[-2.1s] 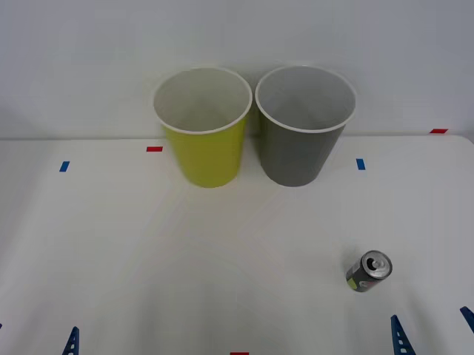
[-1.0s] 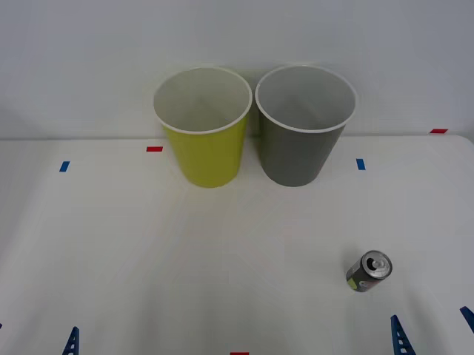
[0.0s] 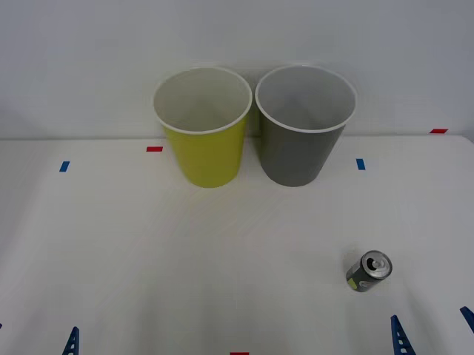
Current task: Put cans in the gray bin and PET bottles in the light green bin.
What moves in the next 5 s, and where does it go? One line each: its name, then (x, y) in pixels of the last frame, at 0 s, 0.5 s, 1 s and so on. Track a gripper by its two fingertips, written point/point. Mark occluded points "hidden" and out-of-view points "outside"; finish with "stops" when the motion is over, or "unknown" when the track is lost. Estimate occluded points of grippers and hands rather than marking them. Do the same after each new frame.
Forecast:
dark soda can: (369, 271) (369, 271) (369, 271) (369, 271) (369, 271) (369, 271) (369, 271) (369, 271) (372, 272) (378, 273) (392, 263)
robot's right gripper: (394, 320)/(458, 311) (394, 320)/(458, 311) (394, 321)/(457, 313) (391, 339)/(453, 337) (373, 330)/(431, 323) (356, 308)/(411, 300) (351, 284)/(405, 280) (348, 268)/(400, 266) (349, 257)/(395, 255) (370, 255)/(376, 255) (385, 250)/(387, 250)

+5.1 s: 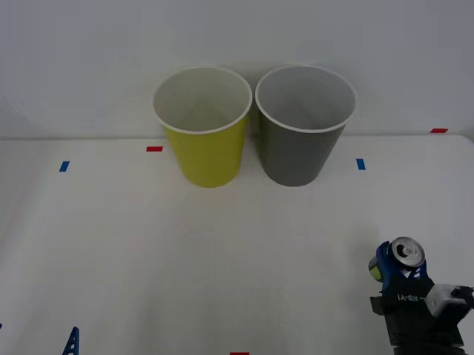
dark soda can: (396, 260) (401, 220) (405, 182) (401, 160) (388, 113) (375, 68) (360, 35) (342, 22) (331, 27) (331, 27) (318, 66)
robot's right gripper: (391, 242)/(393, 242) (403, 199)/(406, 200) (400, 161)/(403, 161) (397, 140)/(400, 140) (384, 86)/(387, 87) (366, 40)/(369, 41) (353, 10)/(356, 10) outside (319, 6)/(321, 6) (320, 5)/(323, 5) (306, 2)/(339, 0)

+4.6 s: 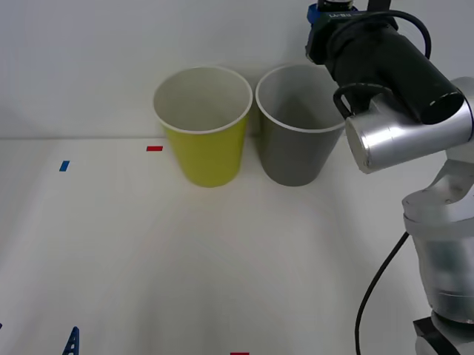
dark soda can: (331, 27) (316, 72) hidden hidden hidden hidden hidden hidden hidden hidden hidden
robot's right gripper: (320, 4)/(323, 4) outside outside outside (345, 15)/(419, 13) (377, 67)/(454, 62) (390, 116)/(465, 111) (394, 143)/(465, 139) (385, 165)/(450, 161) (395, 234)/(463, 228) (405, 291)/(471, 291)

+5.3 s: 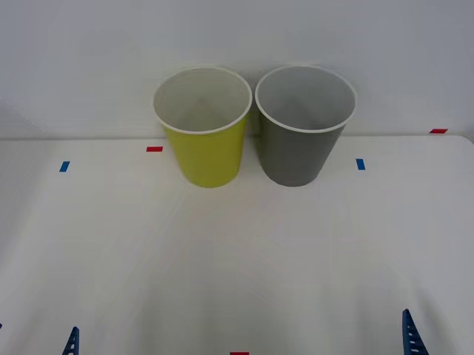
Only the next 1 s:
robot's right gripper: (406, 312)/(473, 313) (401, 326)/(467, 327) (401, 326)/(467, 327)

